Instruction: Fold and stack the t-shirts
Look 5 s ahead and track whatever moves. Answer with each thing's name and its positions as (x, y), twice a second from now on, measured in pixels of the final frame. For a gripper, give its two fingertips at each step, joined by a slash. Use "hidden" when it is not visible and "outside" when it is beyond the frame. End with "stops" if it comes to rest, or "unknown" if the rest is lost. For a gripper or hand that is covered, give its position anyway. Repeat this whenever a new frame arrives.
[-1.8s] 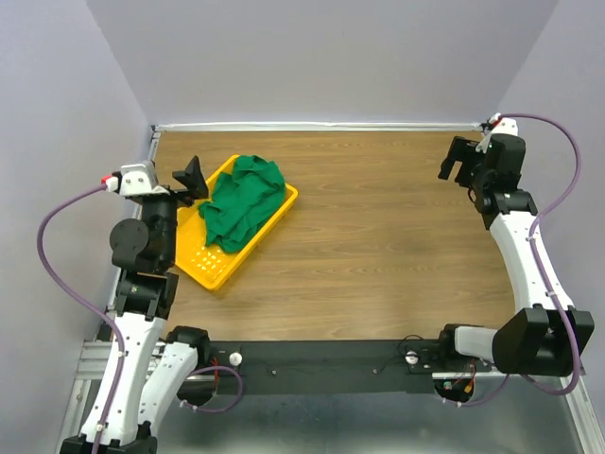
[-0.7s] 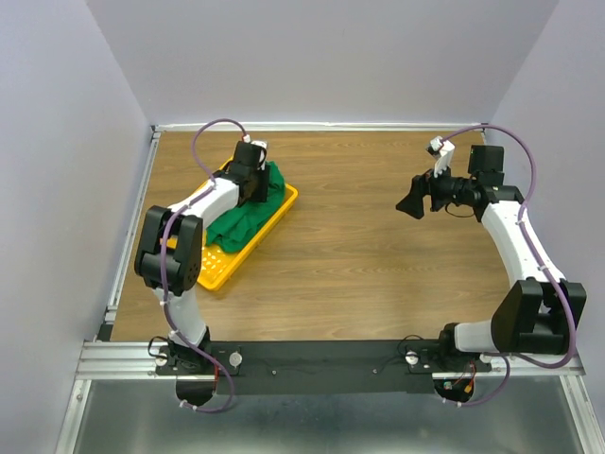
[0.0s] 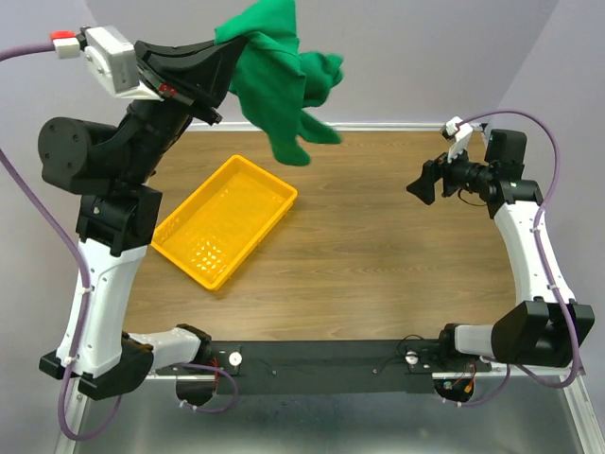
green t-shirt: (280, 80) (325, 207) (332, 243) (331, 254) stops
yellow plastic tray: (223, 222) (223, 222) (223, 222) (223, 222) (223, 222) (203, 180) (180, 157) (179, 169) stops
robot's left gripper: (246, 33)/(246, 33) (343, 120)/(343, 120) (344, 179)/(360, 191) (267, 190)/(290, 195) (260, 230)/(270, 235) (249, 199)/(251, 199) (221, 154)/(222, 154) (205, 151)/(223, 153) (214, 153)/(240, 154) (228, 205)/(250, 203) (229, 205)/(250, 202)
robot's right gripper: (408, 187)/(430, 170) (419, 184)/(443, 168) (417, 192)/(440, 177) (408, 207)/(428, 193) (405, 212)/(424, 200) (404, 214)/(422, 202) (404, 215)/(421, 202) (402, 212)/(418, 199) (341, 249)/(349, 226) (305, 225)/(322, 221) (303, 225)/(314, 226)

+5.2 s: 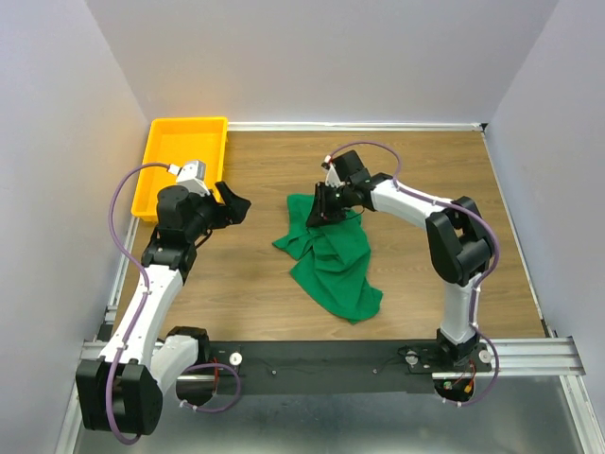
green t-shirt: (331, 254) (332, 253) (338, 240) (346, 243) (346, 243) (348, 239) (348, 186) (340, 81) (328, 180) (329, 215) (342, 228)
robot's left gripper: (229, 205)/(250, 202) (235, 206)/(255, 204) (256, 212)/(273, 211) (308, 202)/(324, 206) (320, 205)/(333, 210) (337, 209)/(337, 209) (319, 134)/(319, 134) outside (302, 177)/(302, 177) (321, 170)/(321, 170) (343, 280)/(343, 280)
robot's right gripper: (307, 224)/(312, 224) (322, 197)/(322, 197) (366, 165)/(366, 165) (407, 180)/(407, 180) (409, 179)/(409, 179) (407, 169)/(407, 169) (410, 110)/(410, 110) (458, 10)/(458, 10) (439, 144)/(439, 144) (436, 153)/(436, 153) (453, 233)/(453, 233)

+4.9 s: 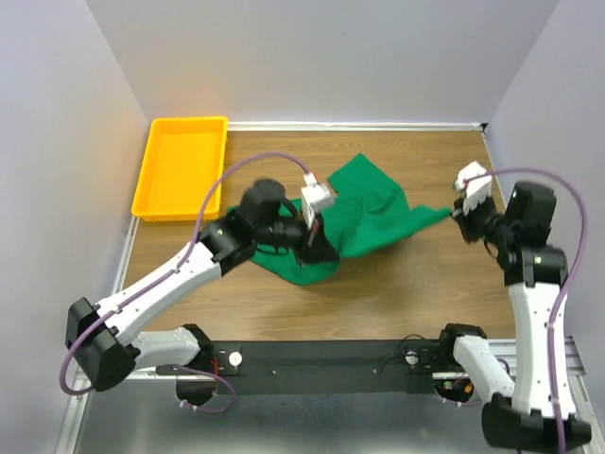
green t-shirt: (338, 220) (357, 259) (357, 259) (358, 259) (363, 257) (378, 249) (385, 241) (394, 232) (397, 228) stops
robot's left gripper: (341, 259)/(341, 259) (299, 237)/(315, 246) (268, 197)/(286, 197) (255, 195)/(273, 194) (254, 196)/(272, 194) (266, 173)/(281, 172) (274, 185)/(278, 185) (264, 150)/(267, 149) (229, 132)/(248, 131) (220, 167)/(239, 165) (218, 164)/(237, 161)
robot's right gripper: (452, 215)/(452, 215) (437, 261)/(461, 241) (394, 191)/(410, 190) (396, 195)/(403, 195) (432, 212)/(432, 212) (452, 214)/(452, 214) (450, 201)/(450, 201) (441, 172)/(447, 173) (399, 182)/(419, 174) (376, 205)/(387, 202) (379, 210)/(381, 210)

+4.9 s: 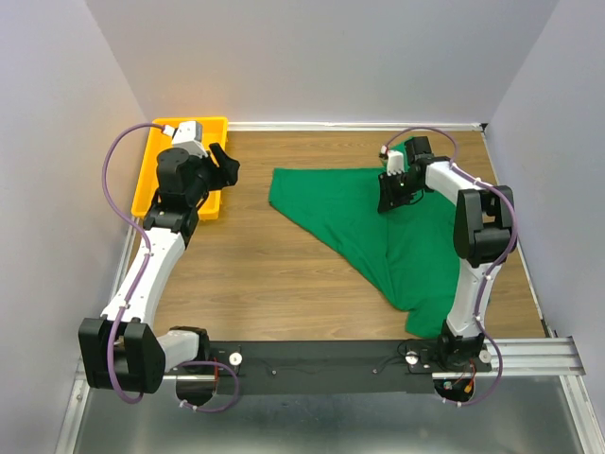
green t-shirt: (397, 228) (397, 228) (383, 235) (380, 236) (380, 236) (380, 236) (380, 236) (380, 241) (379, 257) stops
robot's left gripper: (218, 164)/(237, 162) (219, 163)/(238, 160) (219, 159)/(238, 157) (251, 164)/(266, 161) (282, 159)/(296, 157) (270, 172)/(279, 171) (283, 174)/(283, 174) (273, 186)/(273, 186) (266, 209)/(266, 209) (268, 191)/(268, 191) (269, 193)/(269, 193)
robot's right gripper: (378, 211)/(383, 210) (369, 211)/(369, 211) (324, 243)/(321, 227) (384, 175)/(406, 170) (420, 160)/(442, 162) (414, 166)/(433, 168) (423, 157)/(443, 161) (444, 173)/(449, 174) (447, 222)/(460, 222) (433, 178)/(446, 182) (426, 184)/(432, 186)

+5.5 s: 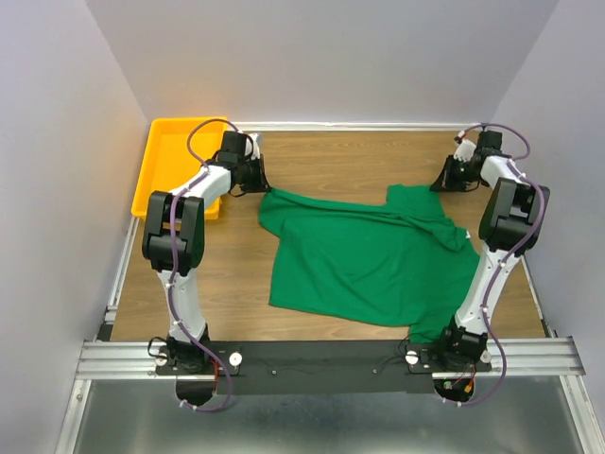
green t-shirt: (377, 258) (373, 198) (366, 108) (364, 130) (342, 260) (330, 254) (335, 220) (335, 219) (334, 227) (334, 230) (334, 235)
robot's left gripper: (270, 189)/(270, 189) (260, 136)/(260, 136) outside (120, 2)/(120, 2) (242, 149)/(242, 149) (263, 154)/(263, 154) (260, 136)/(260, 136) (256, 137)/(256, 137) (256, 142)/(256, 142) (253, 151)/(253, 151) (253, 162)/(253, 162)
robot's right gripper: (430, 190)/(430, 190) (472, 119)/(472, 119) outside outside (471, 139)/(471, 139) (432, 161)/(432, 161) (437, 134)/(437, 134) (436, 137)/(436, 137) (429, 159)/(429, 159) (431, 165)/(431, 165) (430, 178)/(430, 178)

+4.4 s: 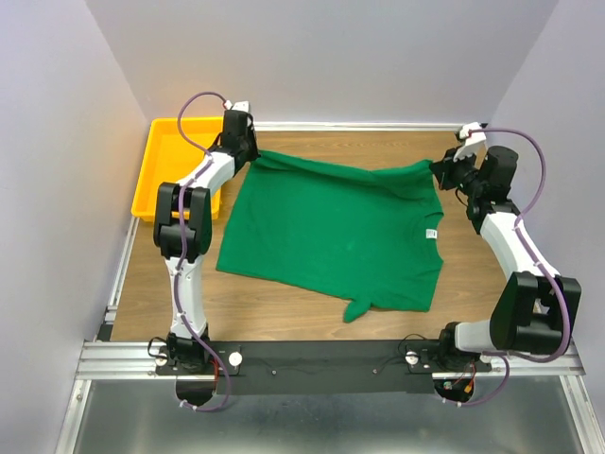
green t-shirt: (334, 230) (334, 235) (334, 238) stops
robot's left gripper: (253, 151)/(253, 151) (253, 161)/(253, 161) (251, 164)/(251, 164) (233, 163)/(250, 161) (228, 146)/(245, 144) (219, 148)/(239, 146) (212, 165)/(232, 161) (211, 181)/(231, 178) (213, 181)/(232, 178) (217, 182)/(236, 179) (242, 198)/(254, 192)
robot's right gripper: (431, 165)/(431, 165) (430, 178)/(430, 178) (430, 189)/(430, 189) (428, 204)/(428, 204) (425, 225)/(425, 225) (419, 236)/(436, 222) (390, 234)/(402, 230) (391, 235)/(400, 232) (390, 238)/(393, 237) (355, 260)/(360, 252) (365, 221)/(372, 215)

